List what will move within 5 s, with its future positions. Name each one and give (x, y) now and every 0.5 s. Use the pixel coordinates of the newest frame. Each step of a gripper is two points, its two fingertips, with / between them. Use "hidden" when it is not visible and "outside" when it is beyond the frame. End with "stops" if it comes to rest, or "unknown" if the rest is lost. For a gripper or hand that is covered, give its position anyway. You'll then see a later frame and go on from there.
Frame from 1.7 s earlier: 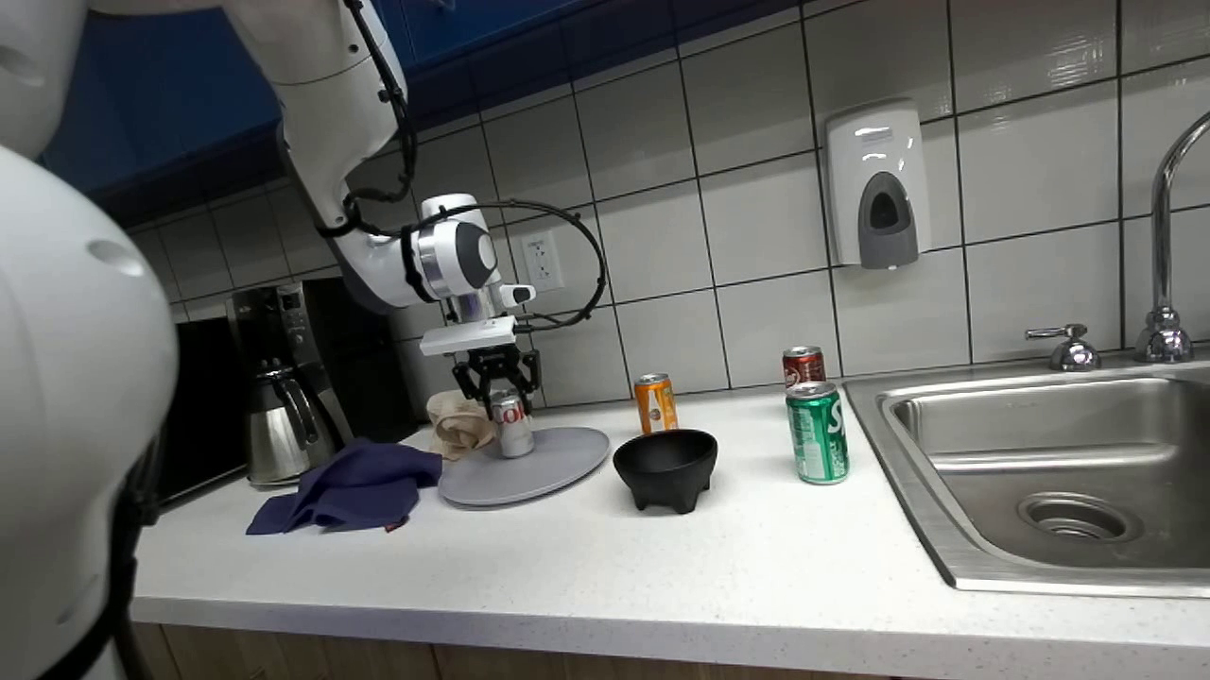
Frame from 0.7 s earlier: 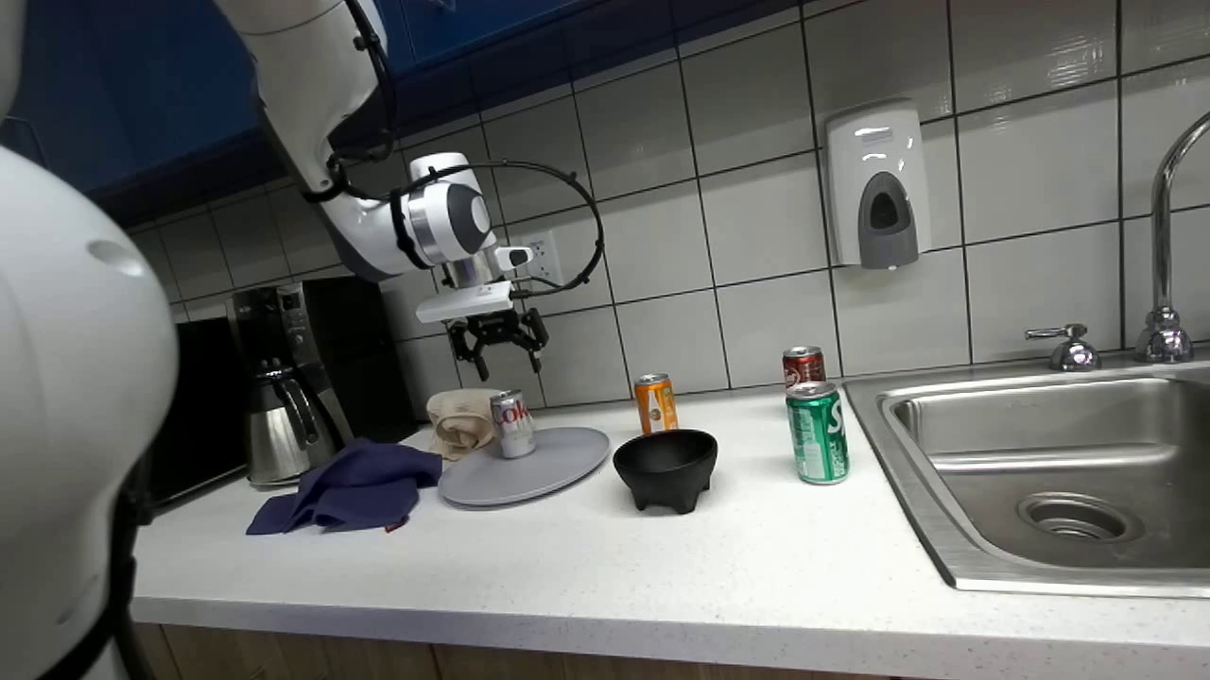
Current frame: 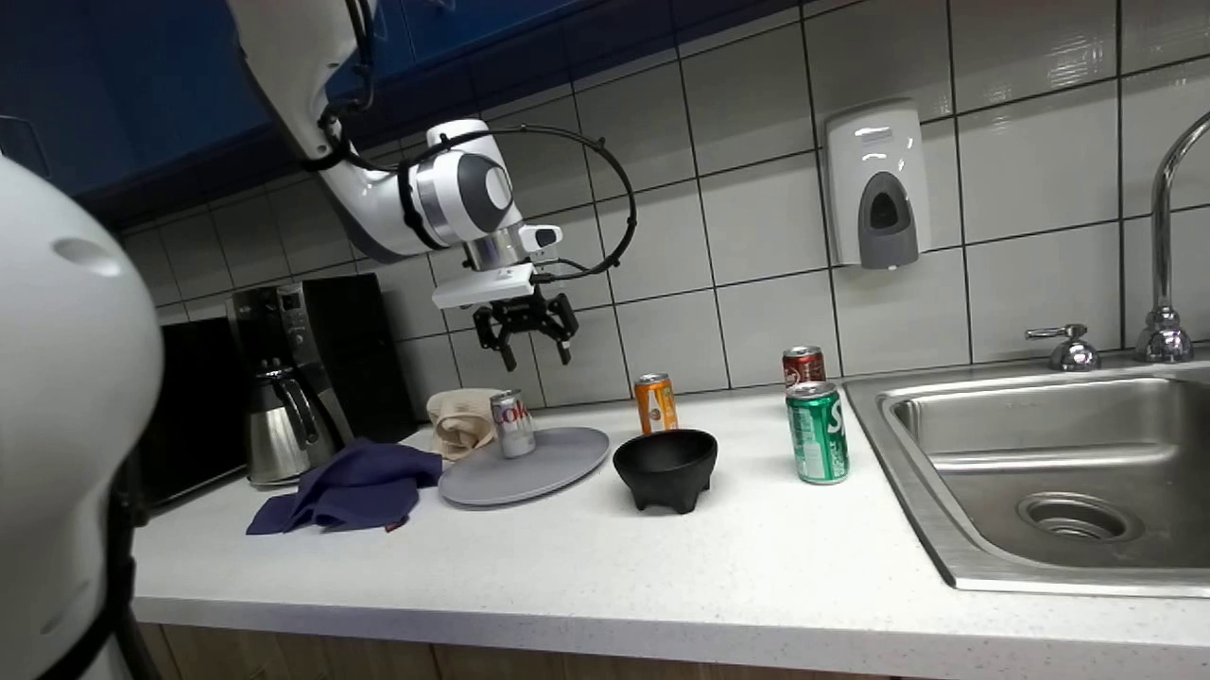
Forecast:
gripper: (564, 360)/(513, 368) (610, 360)/(556, 368) (645, 364)/(589, 371) (647, 366)/(591, 373) (646, 367)/(590, 373) (647, 369)/(591, 376) (651, 374)/(595, 381) (662, 378)/(607, 385) (672, 382)/(618, 389) (679, 386)/(625, 393) (671, 390)/(625, 396)

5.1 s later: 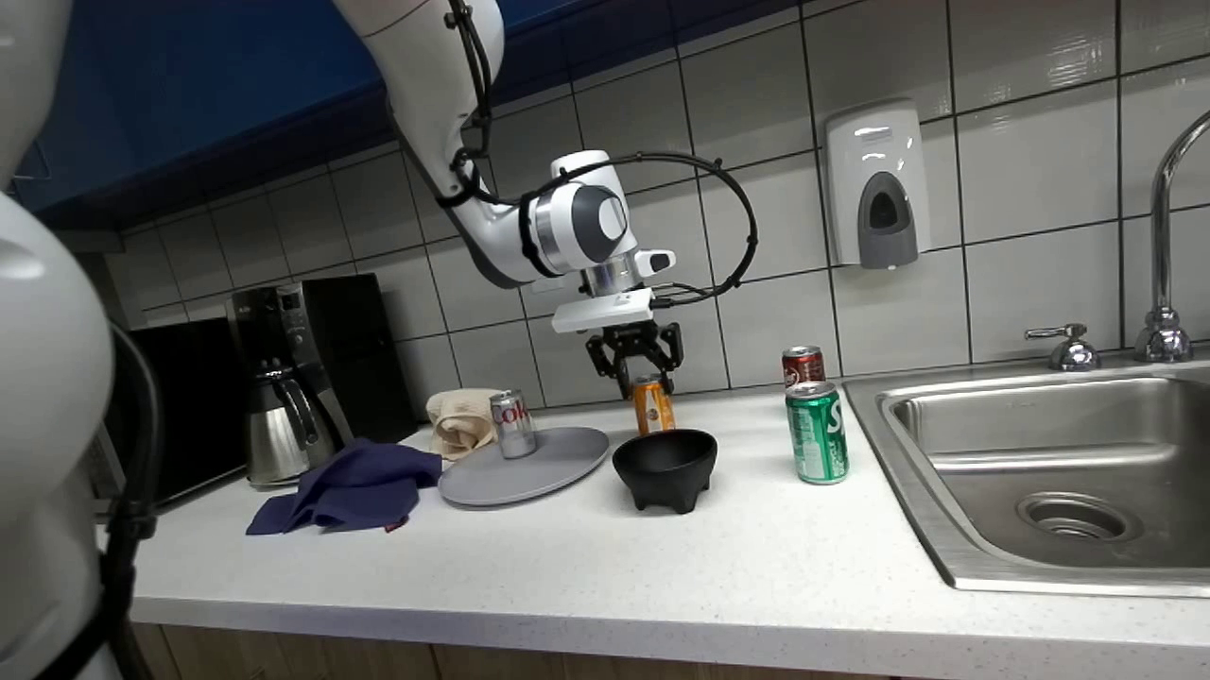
orange soda can: (652, 408) (652, 406) (648, 396) (634, 388) (616, 381) (603, 381) (593, 385) (582, 390) (575, 400) (570, 397) (562, 402)
gripper: (669, 391)/(628, 396) (668, 391)/(633, 396) (666, 378)/(631, 383) (645, 363)/(612, 369) (626, 357)/(595, 363) (614, 363)/(584, 370) (599, 365)/(569, 372) (592, 369)/(562, 376) (588, 379)/(558, 385) (581, 376)/(550, 383) (574, 381)/(543, 387)

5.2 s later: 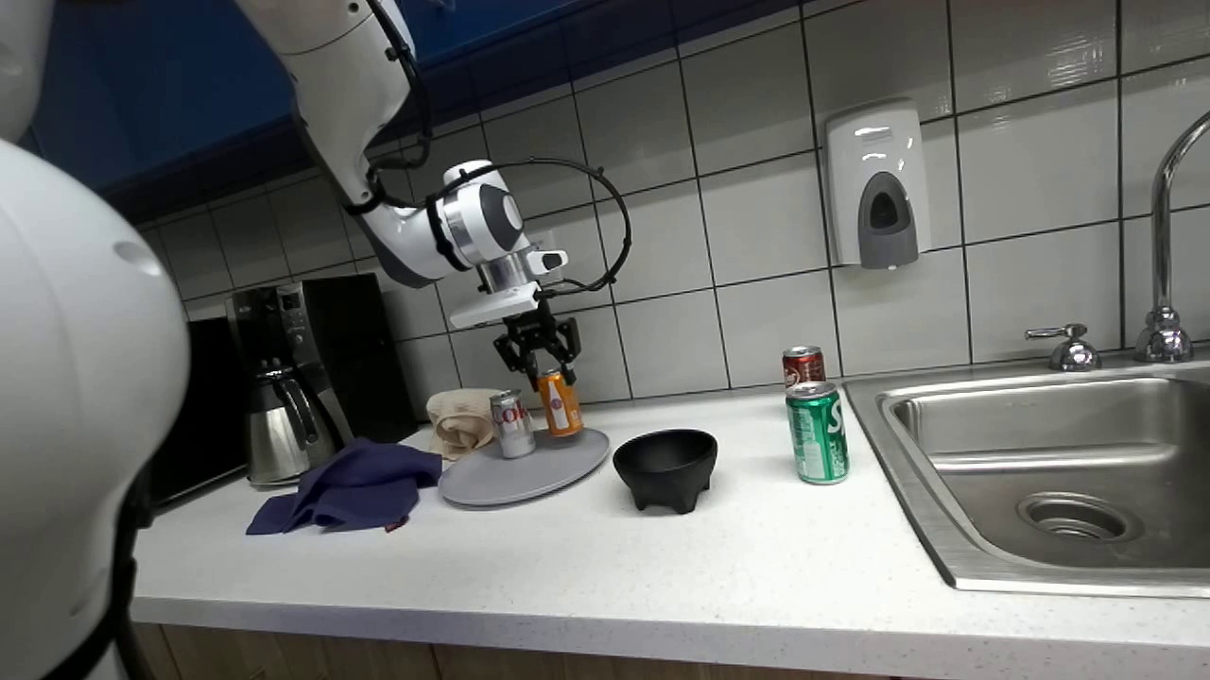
gripper: (571, 381)/(540, 388) (566, 390)/(535, 396) (564, 396)/(533, 402) (572, 383)/(526, 392) (591, 361)/(546, 369) (624, 348)/(580, 356) (663, 342)/(618, 351) (706, 344)/(658, 352) (739, 353)/(687, 357) (766, 355)/(713, 358) (785, 362)/(732, 364)

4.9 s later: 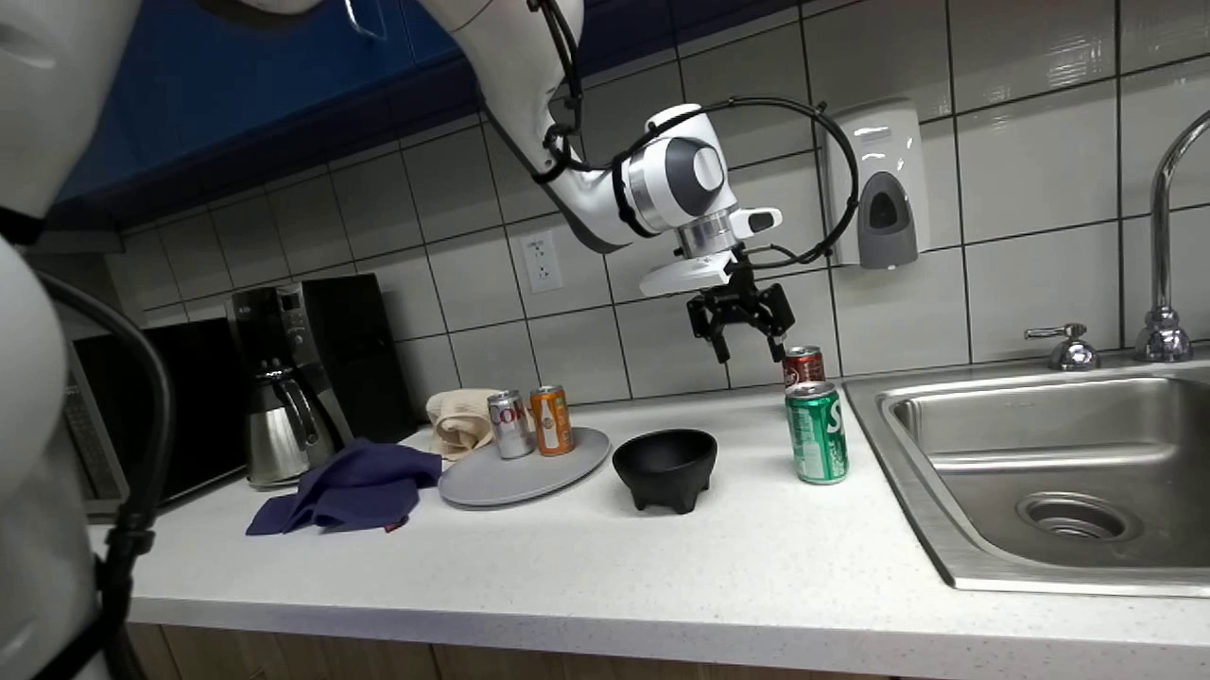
dark red soda can: (805, 382) (805, 382) (805, 382) (805, 382) (805, 382) (804, 382) (788, 376) (768, 369) (740, 358) (710, 357) (687, 362)
gripper: (780, 360)/(727, 363) (795, 366)/(742, 368) (804, 364)/(751, 366) (820, 364)/(767, 365) (830, 367)/(777, 369) (828, 371)/(780, 373) (823, 373)/(788, 374) (795, 361)/(762, 363) (756, 344)/(724, 346) (727, 345)/(697, 347) (700, 353)/(673, 353)

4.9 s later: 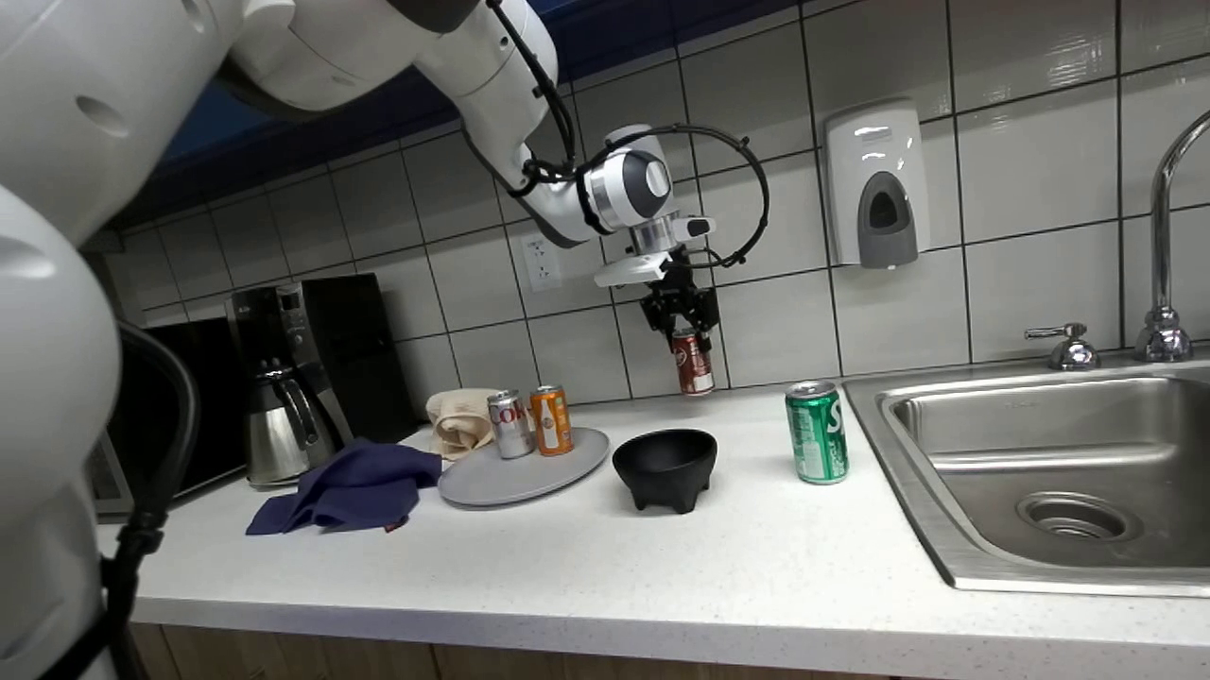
dark red soda can: (692, 363) (673, 361) (658, 360) (644, 359) (622, 364) (595, 371) (573, 379) (553, 389) (534, 399) (529, 417) (526, 425)
gripper: (707, 352)/(679, 352) (687, 351)/(660, 350) (669, 349)/(641, 349) (658, 345)/(629, 346) (636, 349)/(606, 350) (609, 356)/(580, 357) (581, 369)/(552, 367) (560, 376)/(532, 375) (548, 384)/(520, 383) (544, 403)/(513, 404) (543, 409)/(511, 411)

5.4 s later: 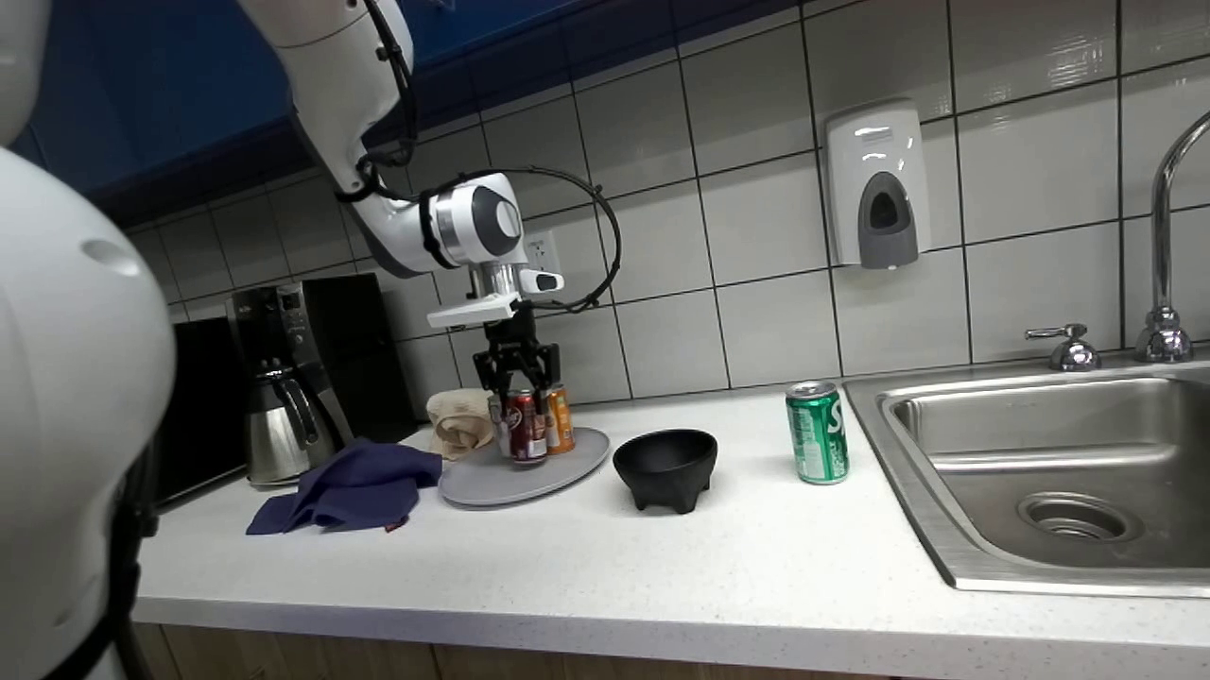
gripper: (543, 413)/(511, 415) (547, 415)/(514, 419) (555, 403)/(506, 410) (567, 382)/(518, 389) (609, 353)/(560, 361) (651, 339)/(600, 347) (674, 342)/(621, 348) (702, 354)/(645, 357) (761, 356)/(695, 359) (802, 363)/(730, 366) (829, 385)/(757, 385)

